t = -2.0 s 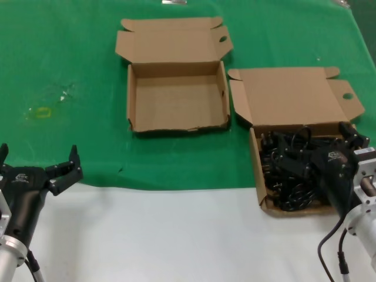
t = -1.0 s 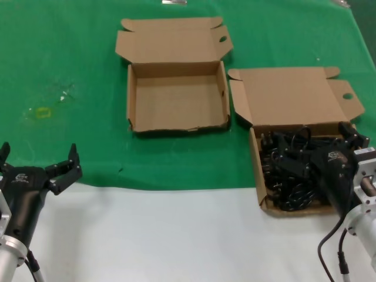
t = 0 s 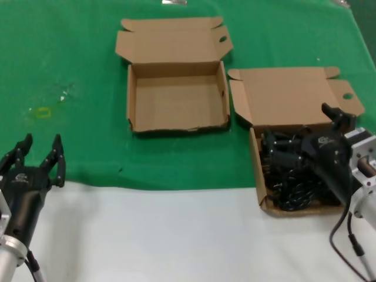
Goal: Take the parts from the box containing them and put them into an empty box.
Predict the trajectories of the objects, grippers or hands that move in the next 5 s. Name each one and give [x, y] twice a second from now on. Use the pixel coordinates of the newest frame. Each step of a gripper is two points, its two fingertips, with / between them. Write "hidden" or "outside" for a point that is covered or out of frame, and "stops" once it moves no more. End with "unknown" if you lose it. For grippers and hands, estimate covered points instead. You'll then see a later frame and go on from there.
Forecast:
black bundled power cable: [307, 155] [307, 155] [307, 155] [307, 155] [307, 155] [307, 155] [307, 153] [307, 151] [287, 134] [261, 113] [230, 98]
robot's left gripper: [24, 142]/[55, 141] [35, 140]/[46, 139] [38, 139]/[43, 139] stops
robot's right gripper: [268, 132]/[322, 108] [262, 144]/[302, 102] [282, 171]/[298, 115] [315, 178]/[312, 121] [323, 175]/[317, 123] [322, 174]/[317, 132] [317, 166]/[315, 147] [317, 161]/[316, 151] [319, 140]/[319, 132] [281, 115]/[281, 107] [234, 103]/[234, 95]

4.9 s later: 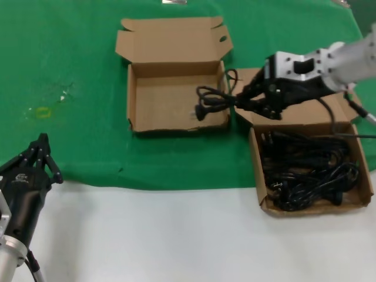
black bundled power cable: [237, 99] [204, 95] [183, 92] [185, 94] [186, 95] [187, 100] stops
robot's left gripper: [38, 139]/[42, 139] [38, 139]/[42, 139] [38, 139]/[42, 139] [38, 139]/[42, 139] [38, 139]/[42, 139] [38, 139]/[42, 139] [38, 139]/[42, 139] [38, 139]/[42, 139] [38, 139]/[43, 139] [33, 140]/[47, 140] [19, 143]/[59, 142]
robot's right gripper: [242, 105]/[242, 97] [207, 101]/[207, 93] [185, 98]/[184, 91] [184, 93]/[183, 86] [183, 94]/[183, 86] [184, 100]/[184, 84] [184, 102]/[184, 71] [188, 103]/[190, 54] [190, 104]/[192, 50] [172, 123]/[185, 72] [169, 135]/[196, 90]

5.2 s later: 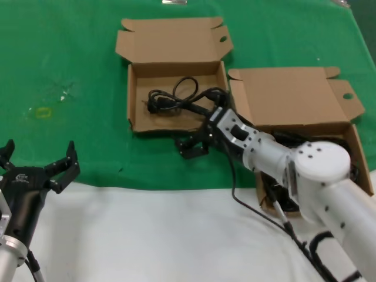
robot's left gripper: [13, 145]/[63, 144] [5, 148]/[69, 147] stops
robot's right gripper: [174, 136]/[206, 95] [202, 138]/[244, 108] [248, 138]/[299, 119] [282, 137]/[339, 125] stops

